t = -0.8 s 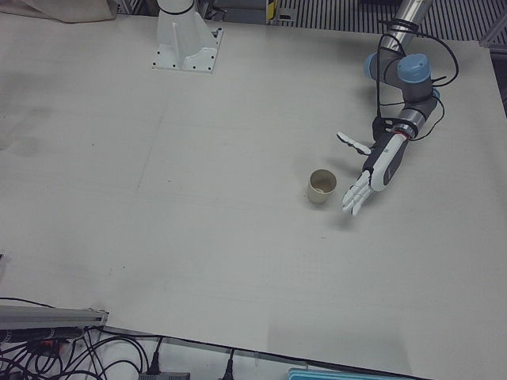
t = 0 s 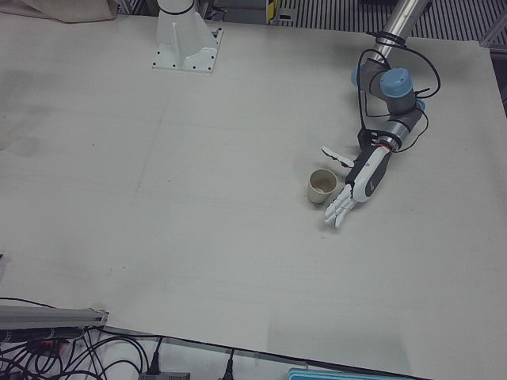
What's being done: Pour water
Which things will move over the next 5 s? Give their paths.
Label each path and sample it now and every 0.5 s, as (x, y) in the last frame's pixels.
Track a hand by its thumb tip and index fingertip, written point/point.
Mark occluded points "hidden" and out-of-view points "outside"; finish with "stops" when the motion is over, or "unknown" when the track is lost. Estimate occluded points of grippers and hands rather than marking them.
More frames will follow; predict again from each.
beige cup: (322, 186) (319, 186) (317, 185) (316, 184) (314, 182) (309, 178) (308, 176) (311, 175) (315, 174) (318, 173) (277, 159)
right robot hand: (322, 148)/(326, 217) (314, 150)/(316, 217) (308, 156)/(308, 212) (304, 167)/(304, 199) (300, 173)/(300, 190) (294, 167)/(294, 187) (291, 165)/(292, 184) (293, 164)/(295, 183) (296, 163)/(298, 182) (299, 162)/(301, 181) (264, 147)/(260, 167)

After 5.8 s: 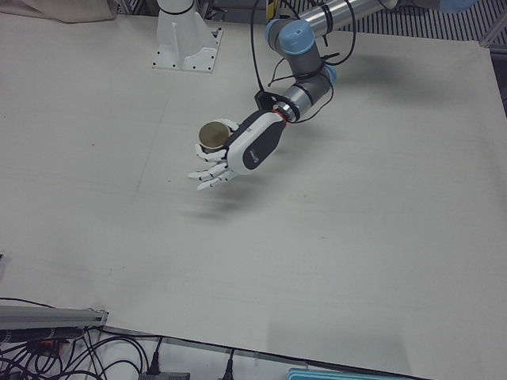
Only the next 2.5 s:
beige cup: (215, 139) (189, 128) (163, 118) (159, 117) (165, 121) (217, 136)
right robot hand: (210, 124)/(197, 146) (185, 114)/(170, 134) (159, 104)/(143, 123) (156, 103)/(139, 122) (162, 106)/(146, 125) (211, 121)/(199, 140)

